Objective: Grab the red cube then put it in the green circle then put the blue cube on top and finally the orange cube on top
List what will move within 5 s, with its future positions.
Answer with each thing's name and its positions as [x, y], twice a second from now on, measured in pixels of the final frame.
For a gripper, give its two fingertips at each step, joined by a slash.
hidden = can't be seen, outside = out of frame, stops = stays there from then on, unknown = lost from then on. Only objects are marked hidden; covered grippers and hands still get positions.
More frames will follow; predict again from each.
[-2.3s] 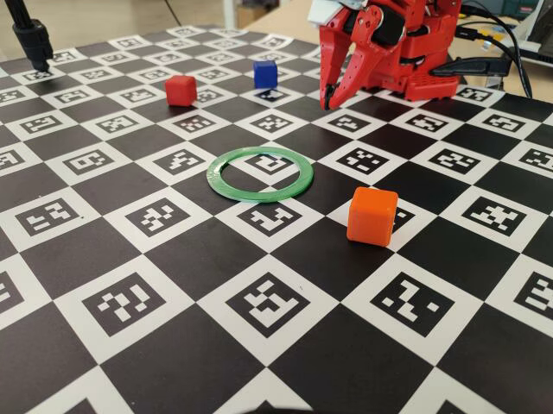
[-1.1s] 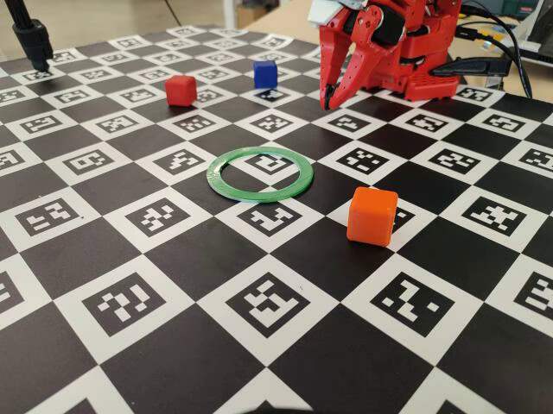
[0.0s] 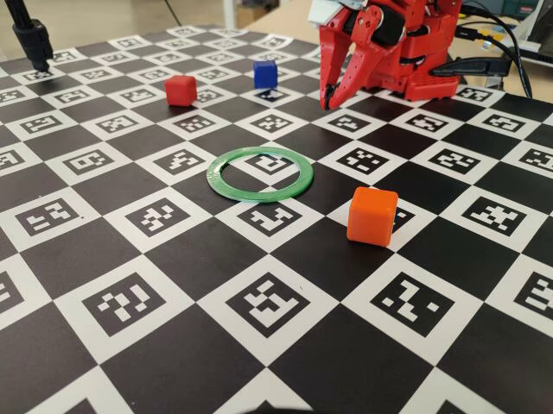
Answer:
red robot gripper: [333, 109]/[324, 109] [333, 109]/[324, 109] [333, 109]/[324, 109] [335, 104]/[327, 104] [324, 55]/[319, 55] outside outside outside outside [150, 26]/[197, 24] [153, 45]/[203, 42]

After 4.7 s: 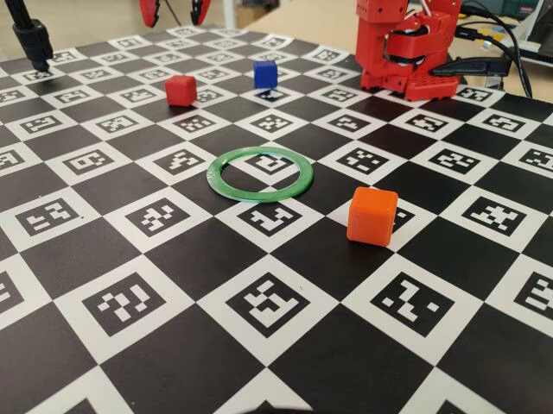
red robot gripper: [150, 26]/[197, 24] [154, 58]/[206, 54] [149, 75]/[204, 71] [153, 92]/[207, 87] [156, 98]/[209, 90] [150, 100]/[204, 93] [149, 101]/[200, 92] [148, 102]/[194, 92] [154, 105]/[194, 93] [162, 107]/[197, 94] [170, 110]/[199, 95]

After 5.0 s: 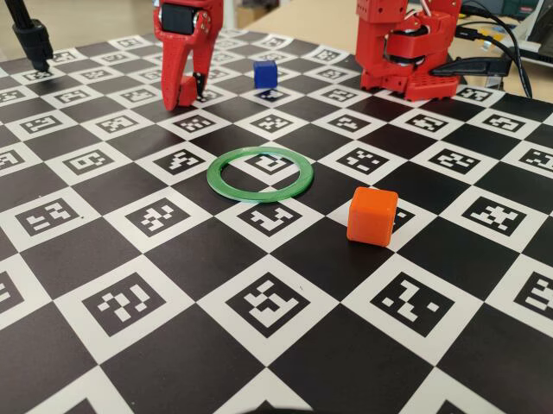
red cube: [181, 91] [181, 91] [183, 90] [188, 81] [195, 66] [206, 29] [239, 0] [289, 3] [298, 35] [288, 76] [278, 117]
red robot gripper: [170, 110]/[199, 95] [165, 111]/[193, 94] [171, 109]/[191, 93] [180, 98]/[195, 84] [187, 83]/[203, 70] [195, 45]/[216, 34] [223, 10]/[253, 2] [266, 21]/[304, 10] [272, 57]/[314, 46] [265, 98]/[304, 84] [258, 139]/[294, 123]

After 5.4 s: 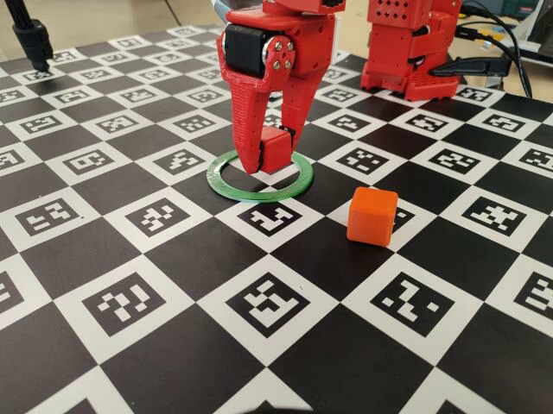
red robot gripper: [252, 173]/[286, 154] [244, 172]/[279, 152] [248, 179]/[283, 158] [246, 179]/[283, 158] [235, 183]/[283, 157] [224, 187]/[283, 157] [217, 173]/[279, 139] [205, 104]/[273, 87] outside outside outside

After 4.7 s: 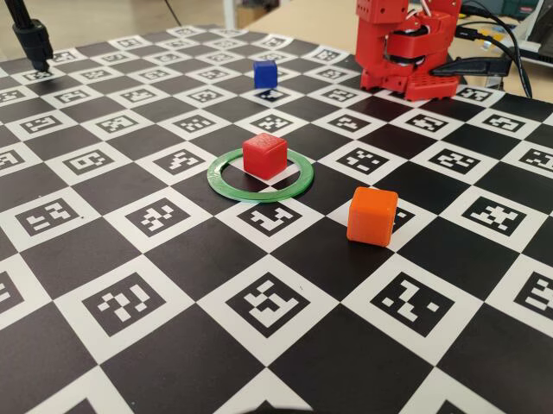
red robot gripper: outside outside [233, 44]/[278, 38] [241, 67]/[283, 58] [240, 76]/[282, 68] [238, 78]/[282, 70] [237, 79]/[282, 72] [234, 78]/[284, 74] [233, 78]/[288, 78] [240, 79]/[288, 79] [251, 79]/[286, 79]

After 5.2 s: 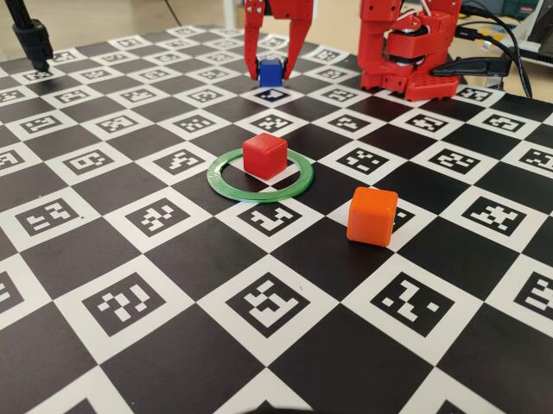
blue cube: [270, 72] [260, 43] [249, 13] hidden hidden [292, 1] [277, 16] [270, 56] [267, 102] [264, 110] [262, 117]
red robot gripper: [255, 79]/[285, 78] [243, 48]/[276, 47] [231, 17]/[266, 16] outside outside [274, 10]/[308, 0] [257, 28]/[295, 15] [250, 72]/[287, 54] [246, 120]/[282, 97] [245, 128]/[279, 105] [244, 136]/[276, 112]

